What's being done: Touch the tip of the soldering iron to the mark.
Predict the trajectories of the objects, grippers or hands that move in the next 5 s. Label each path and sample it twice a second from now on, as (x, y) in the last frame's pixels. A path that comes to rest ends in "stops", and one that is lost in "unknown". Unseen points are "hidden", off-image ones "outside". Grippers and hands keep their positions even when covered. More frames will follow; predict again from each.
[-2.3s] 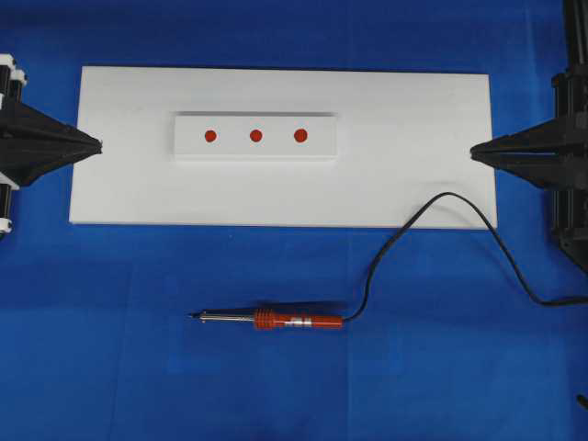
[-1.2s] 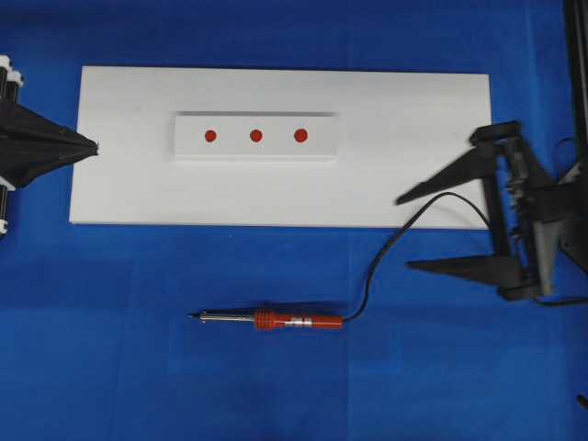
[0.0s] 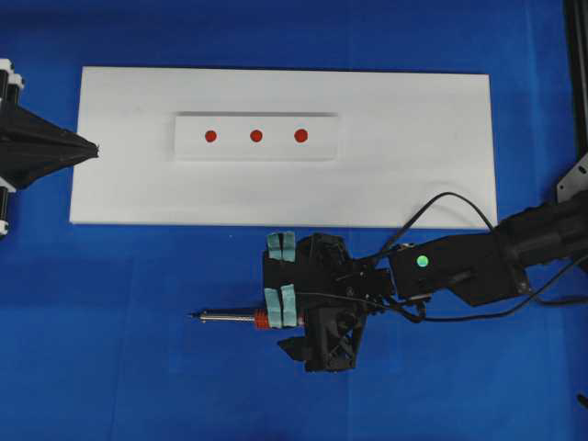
red-handled soldering iron: (271, 320) (271, 320) (275, 320) (280, 317) (282, 311) (290, 266) (302, 164) (308, 102) (326, 112) (331, 116) (313, 118)
robot's right gripper: (284, 319) (288, 326) (290, 327) (296, 324) (302, 312) (304, 276) (313, 150) (317, 99) (342, 113) (344, 113) (325, 115)

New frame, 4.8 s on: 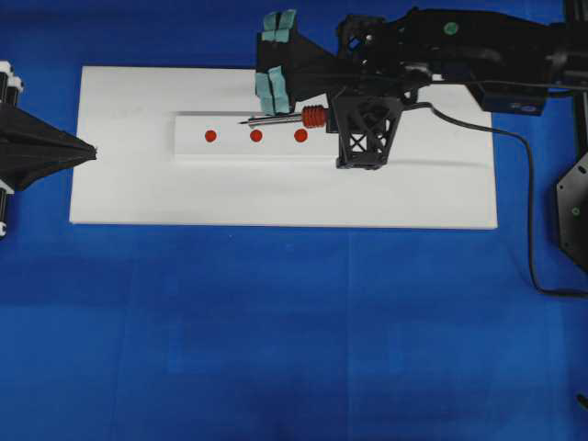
red-handled soldering iron: (326, 115) (295, 123) (286, 126) (287, 128) (287, 127) (287, 119) (303, 87) (317, 74) (329, 74) (362, 81) (368, 86)
robot's right gripper: (335, 113) (306, 120) (297, 123) (298, 125) (299, 125) (295, 120) (313, 86) (323, 63) (332, 66) (380, 79) (377, 80)

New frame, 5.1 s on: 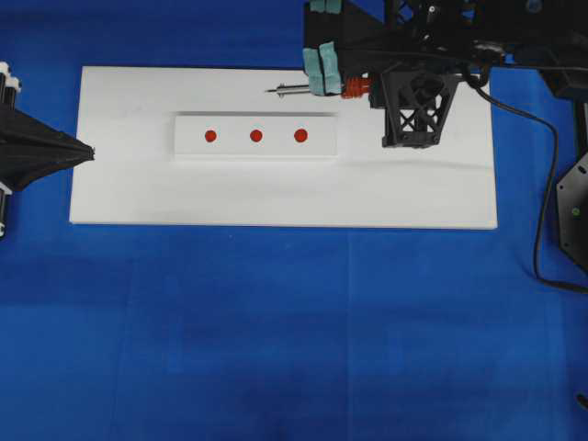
red-handled soldering iron: (367, 86) (356, 101) (345, 116) (334, 130) (334, 130) (335, 130) (337, 129) (344, 100) (351, 72) (369, 75) (405, 87)
robot's right gripper: (377, 83) (356, 112) (344, 129) (345, 129) (346, 129) (346, 127) (346, 128) (356, 98) (363, 66) (370, 68) (420, 83)

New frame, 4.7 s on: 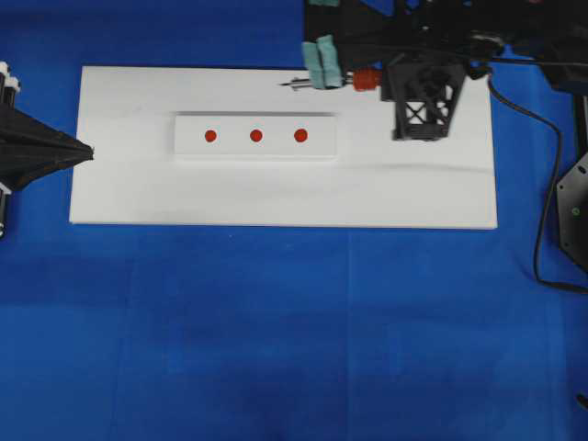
red-handled soldering iron: (380, 78) (411, 91) (410, 97) (396, 119) (381, 132) (382, 132) (382, 131) (382, 130) (382, 130) (389, 111) (406, 80)
robot's right gripper: (390, 73) (422, 86) (422, 88) (407, 117) (394, 129) (395, 128) (395, 128) (395, 128) (395, 128) (399, 112) (424, 67)

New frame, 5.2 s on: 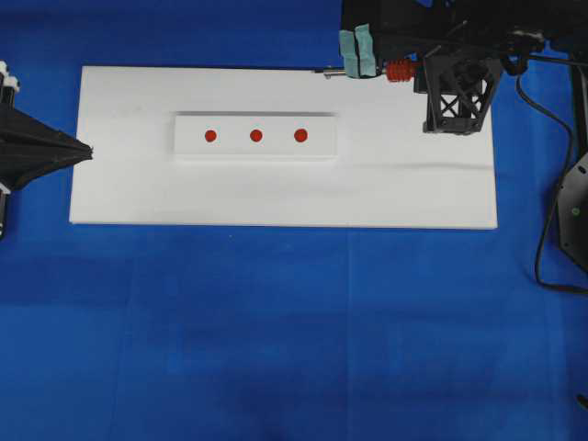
red-handled soldering iron: (413, 70) (413, 77) (412, 131) (411, 232) (400, 297) (358, 309) (306, 303) (270, 295) (263, 298) (257, 315) (258, 315)
robot's right gripper: (426, 66) (424, 65) (426, 122) (431, 238) (431, 318) (392, 316) (308, 306) (277, 298) (269, 302) (266, 315) (269, 316)

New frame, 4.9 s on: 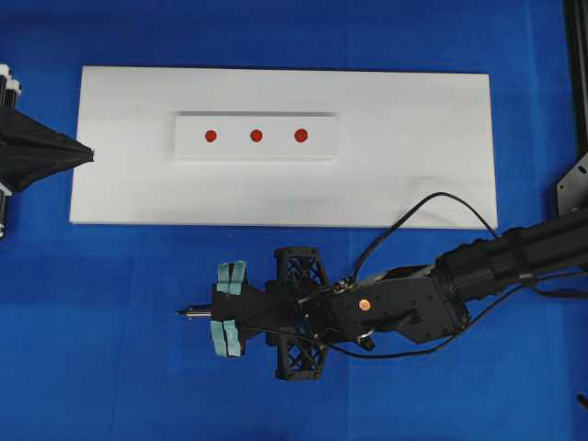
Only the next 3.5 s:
robot's right gripper: (269, 315) (269, 317) (270, 317) (287, 297) (311, 265) (361, 208) (490, 146) (529, 138)

